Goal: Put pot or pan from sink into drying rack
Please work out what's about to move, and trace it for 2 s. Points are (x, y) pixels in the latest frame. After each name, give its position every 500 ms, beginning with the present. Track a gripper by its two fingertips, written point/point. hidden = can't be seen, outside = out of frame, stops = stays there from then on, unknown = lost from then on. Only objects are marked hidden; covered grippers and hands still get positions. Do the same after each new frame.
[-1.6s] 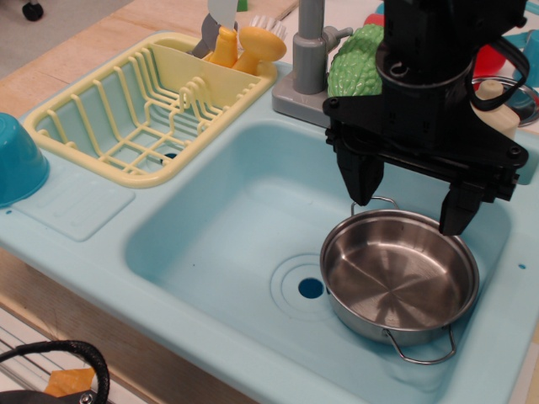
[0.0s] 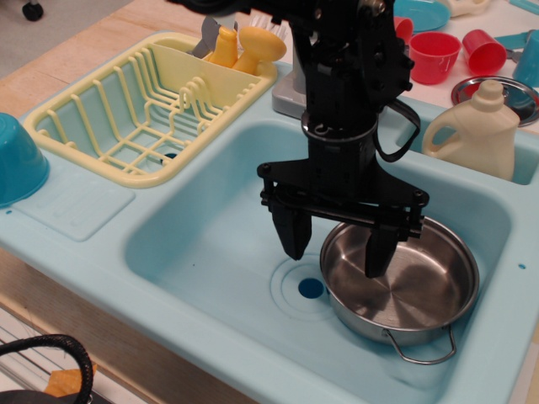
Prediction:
silver metal pot: (398, 279) (398, 282) (387, 283) (336, 240) (268, 173)
black robot gripper: (296, 258)/(373, 276) (304, 277)/(348, 287) (303, 279)/(321, 282) (252, 237)/(270, 240) (186, 178)/(203, 181)

